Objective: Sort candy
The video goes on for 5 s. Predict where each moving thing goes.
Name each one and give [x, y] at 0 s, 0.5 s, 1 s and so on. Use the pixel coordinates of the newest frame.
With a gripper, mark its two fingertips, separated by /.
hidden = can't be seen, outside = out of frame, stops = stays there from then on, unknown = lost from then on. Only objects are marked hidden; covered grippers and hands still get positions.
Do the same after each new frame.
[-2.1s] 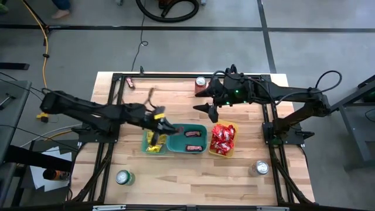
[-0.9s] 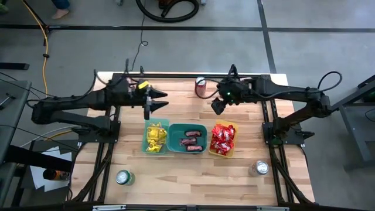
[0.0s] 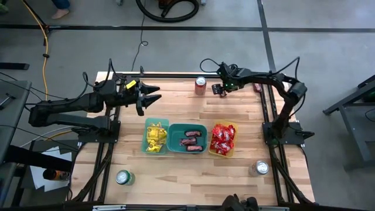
pink wrapped candy bar: [223, 93] [222, 92] [213, 84] [195, 105] [189, 122] [192, 131] [196, 138] [198, 141] stops
robot's left gripper: [160, 89]/[161, 96] [159, 86]/[161, 93] [152, 83]/[154, 90] [153, 83]/[154, 90] [153, 83]/[154, 90] [153, 83]/[154, 90] [153, 83]/[155, 90] [153, 82]/[154, 88] [153, 83]/[155, 89] [153, 65]/[159, 67] [148, 83]/[152, 83]
robot's right gripper: [219, 91]/[227, 90] [222, 92]/[224, 92] [219, 85]/[219, 85] [198, 108]/[198, 108] [195, 120]/[195, 120] [195, 137]/[196, 135] [197, 136]/[198, 129] [192, 103]/[194, 95] [189, 102]/[190, 93] [190, 98]/[192, 90] [194, 104]/[196, 96]

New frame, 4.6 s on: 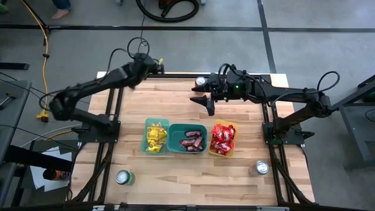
pink wrapped candy bar: hidden hidden hidden hidden hidden [127, 95] [127, 93] [126, 91] [130, 94] [136, 101] hidden
robot's left gripper: [150, 63]/[156, 64] [145, 86]/[147, 85] [136, 87]/[136, 87] [127, 83]/[127, 83] [130, 87]/[130, 87] [138, 97]/[138, 97] [141, 98]/[141, 98] [131, 82]/[131, 82] [132, 88]/[132, 88] [146, 97]/[146, 97] [145, 104]/[145, 104]
robot's right gripper: [190, 99]/[192, 90] [195, 105]/[197, 96] [197, 92]/[200, 84] [199, 82]/[202, 76] [200, 83]/[202, 77] [201, 84]/[202, 78] [199, 82]/[201, 75] [199, 80]/[201, 75] [200, 82]/[202, 76] [200, 82]/[201, 75] [199, 78]/[201, 72]

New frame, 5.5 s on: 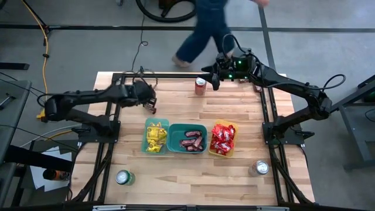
pink wrapped candy bar: [151, 107] [151, 108] [151, 108] hidden [162, 84] [183, 113] [189, 134] [189, 139] stops
robot's left gripper: [142, 95]/[143, 95] [148, 100]/[149, 106] [150, 104]/[148, 111] [150, 107]/[149, 108] [162, 88]/[162, 88] [185, 116]/[185, 116] [190, 143]/[190, 143] [186, 137]/[186, 142] [185, 120]/[185, 130] [164, 98]/[164, 107] [157, 95]/[157, 103]
robot's right gripper: [199, 76]/[201, 70] [201, 82]/[204, 76] [202, 83]/[204, 77] [202, 83]/[204, 77] [202, 85]/[204, 78] [201, 96]/[201, 90] [194, 109]/[195, 102] [196, 110]/[197, 103] [203, 104]/[204, 96] [203, 103]/[204, 96] [203, 100]/[206, 93]

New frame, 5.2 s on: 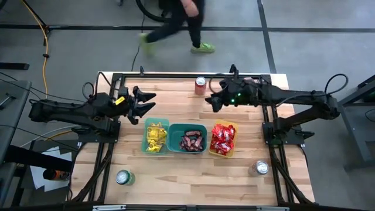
pink wrapped candy bar: [246, 80] [246, 80] [246, 80] [247, 82] [249, 85] [250, 85] hidden [207, 103] [198, 118] [195, 120] [188, 133]
robot's left gripper: [156, 95]/[155, 103] [152, 89]/[153, 97] [148, 83]/[151, 91] [142, 82]/[146, 89] [141, 82]/[146, 89] [140, 81]/[145, 87] [141, 81]/[146, 88] [143, 84]/[147, 90] [151, 96]/[152, 104] [153, 96]/[154, 104] [154, 97]/[156, 104]
robot's right gripper: [205, 99]/[211, 95] [230, 72]/[237, 75] [242, 77]/[247, 82] [244, 80]/[247, 86] [243, 79]/[245, 83] [243, 79]/[243, 79] [229, 67]/[229, 67] [209, 110]/[209, 110] [200, 121]/[200, 121] [199, 120]/[199, 120] [191, 136]/[191, 136]

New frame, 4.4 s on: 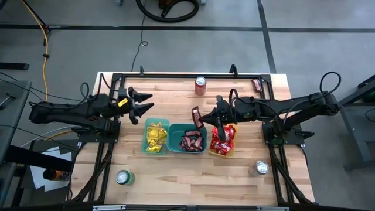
pink wrapped candy bar: [186, 141] [186, 141] [184, 142] [179, 143] stops
pink wrapped candy bar: [197, 118] [189, 130] [187, 137] [182, 135] stops
robot's right gripper: [199, 120]/[199, 120] [192, 134]/[192, 134] [191, 137]/[191, 133] [188, 126]/[188, 116] [188, 118]/[189, 108] [196, 107]/[201, 99] [235, 86]/[244, 84] [249, 84]/[258, 84] [251, 87]/[259, 86] [254, 88]/[261, 87] [252, 88]/[255, 88]

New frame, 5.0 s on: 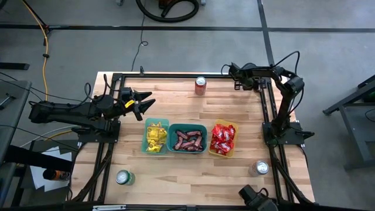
pink wrapped candy bar: [257, 86] [257, 86] [251, 88] [245, 91] [239, 94] [238, 92] [237, 90] [228, 85] [205, 99] [188, 131] [188, 136]
robot's right gripper: [252, 88]/[255, 88] [257, 84]/[259, 85] [256, 89]/[256, 89] [243, 93]/[243, 93] [239, 88]/[239, 88] [236, 98]/[243, 97] [238, 99]/[242, 97] [230, 80]/[230, 80] [207, 105]/[207, 105] [193, 141]/[193, 141] [193, 137]/[193, 133]

